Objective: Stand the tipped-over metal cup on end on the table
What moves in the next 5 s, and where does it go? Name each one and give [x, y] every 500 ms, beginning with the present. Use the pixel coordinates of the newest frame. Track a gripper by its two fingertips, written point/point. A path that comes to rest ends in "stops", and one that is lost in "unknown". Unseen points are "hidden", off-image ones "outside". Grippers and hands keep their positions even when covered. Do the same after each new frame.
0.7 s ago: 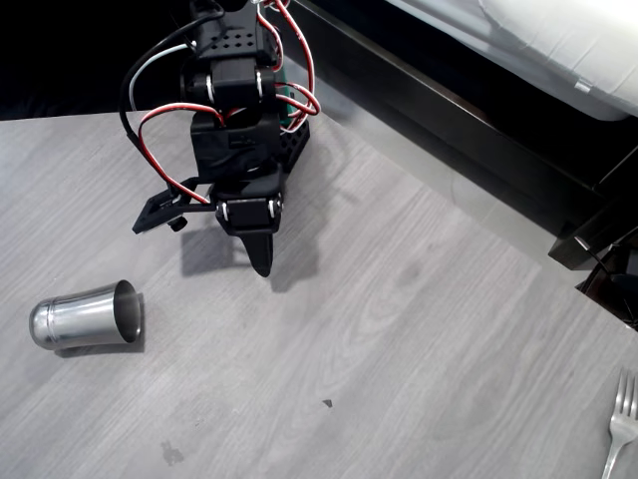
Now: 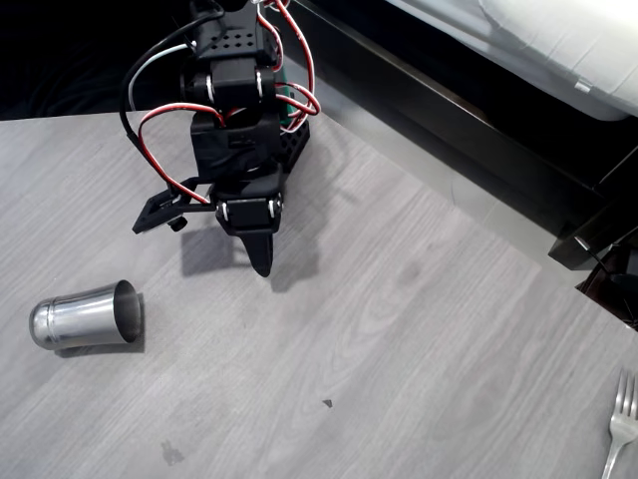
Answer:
metal cup: [86, 315] [86, 315] [86, 315] [86, 315] [86, 315] [86, 315] [86, 315] [77, 319] [85, 330] [136, 345] [155, 375]
gripper: [265, 275]/[265, 276] [265, 275]/[265, 276] [269, 275]/[268, 275] [207, 280]/[207, 280] [46, 293]/[40, 315] [46, 286]/[39, 343] [62, 301]/[56, 355] [70, 312]/[66, 346] [23, 336]/[26, 372] [82, 376]/[123, 392] [102, 437]/[147, 449]

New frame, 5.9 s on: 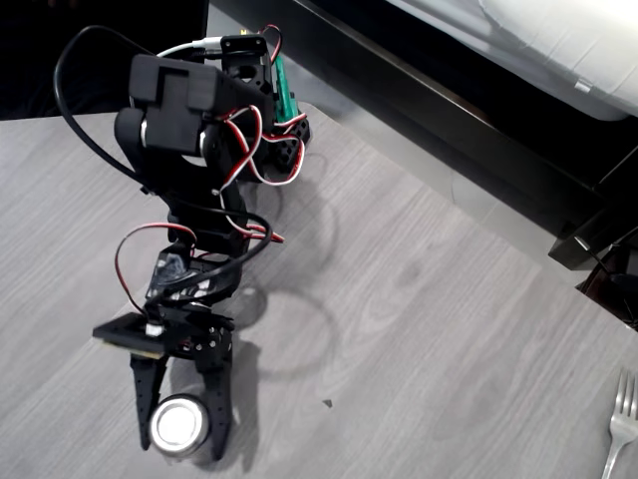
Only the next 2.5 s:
gripper: [151, 459]/[195, 467] [128, 465]/outside [153, 370]/[171, 381] [230, 315]/[230, 317] [246, 302]/[245, 302] [263, 277]/[263, 278]

